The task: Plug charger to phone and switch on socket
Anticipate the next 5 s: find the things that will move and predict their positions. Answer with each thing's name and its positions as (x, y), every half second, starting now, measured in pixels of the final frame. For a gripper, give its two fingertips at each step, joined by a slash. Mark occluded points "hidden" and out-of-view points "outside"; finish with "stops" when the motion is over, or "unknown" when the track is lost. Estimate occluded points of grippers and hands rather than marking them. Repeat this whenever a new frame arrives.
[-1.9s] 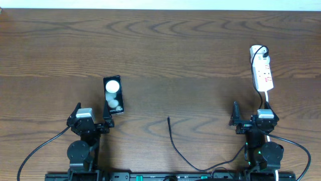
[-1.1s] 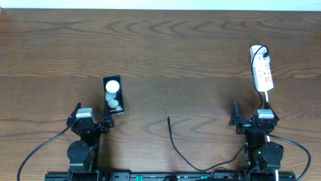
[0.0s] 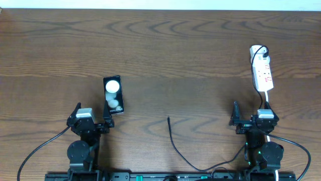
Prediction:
robot's left gripper: (82, 104)/(106, 102) (82, 104)/(106, 102) (82, 104)/(106, 102) (82, 104)/(107, 102) (85, 104)/(109, 104) (78, 83)/(104, 83) (75, 66)/(103, 66) (84, 64)/(109, 64) (87, 68)/(110, 67) (85, 71)/(113, 70) (91, 77)/(116, 75)

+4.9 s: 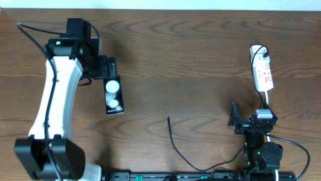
robot's left gripper: (89, 75)/(115, 73) (94, 82)/(119, 80) (97, 87)/(120, 85) (99, 93)/(121, 91) (100, 93)/(122, 90) (105, 91)/(127, 89) (102, 91)/(124, 89) (101, 93)/(123, 91) (101, 93)/(123, 91) stops

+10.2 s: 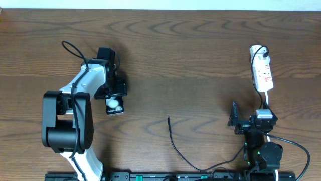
black Galaxy smartphone: (114, 95) (114, 95) (114, 95) (114, 95) (114, 95) (114, 95) (115, 95) (125, 88) (146, 77) (156, 69) (157, 65)
robot's left gripper: (106, 97)/(124, 94) (107, 97)/(123, 95) (107, 96)/(122, 95) (107, 96)/(122, 95) (107, 96)/(122, 94) (107, 97)/(122, 95) (106, 94)/(121, 92) (122, 93)/(136, 89) (147, 81)/(154, 74) (154, 74)/(157, 60) (156, 70)/(157, 52)

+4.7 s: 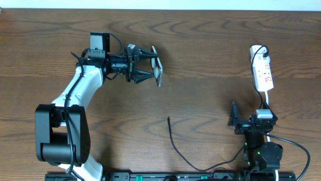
black Galaxy smartphone: (156, 66) (157, 65) (157, 63) (157, 63) (157, 63) (157, 63) (157, 63) (157, 63) (155, 60) (151, 55) (150, 50)
robot's left gripper: (155, 72)/(157, 57) (156, 70)/(157, 51) (156, 70)/(157, 52) (156, 70)/(157, 52) (156, 70)/(157, 52) (156, 70)/(157, 52) (156, 70)/(157, 52) (156, 70)/(157, 52) (154, 67)/(155, 50) (148, 62)/(150, 46) (148, 57)/(150, 42)

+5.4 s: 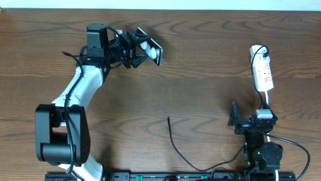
black Galaxy smartphone: (149, 46) (154, 48) (158, 49) (168, 51) (172, 52) (181, 55) (191, 60) (197, 63) (201, 65) (204, 67) (204, 67)
robot's left gripper: (148, 53)/(150, 38) (148, 53)/(150, 38) (153, 54)/(156, 40) (164, 56)/(168, 42) (169, 58)/(174, 45) (178, 63)/(184, 50) (190, 68)/(196, 54) (193, 71)/(199, 57) (196, 73)/(203, 59) (199, 75)/(206, 61) (199, 75)/(206, 61)
robot's right gripper: (234, 103)/(262, 102) (228, 102)/(252, 97) (214, 91)/(234, 77) (201, 81)/(212, 74) (183, 86)/(200, 75) (184, 80)/(203, 69) (187, 76)/(206, 68) (189, 74)/(209, 70) (192, 74)/(206, 71) (196, 74)/(203, 72) (198, 73)/(202, 73)

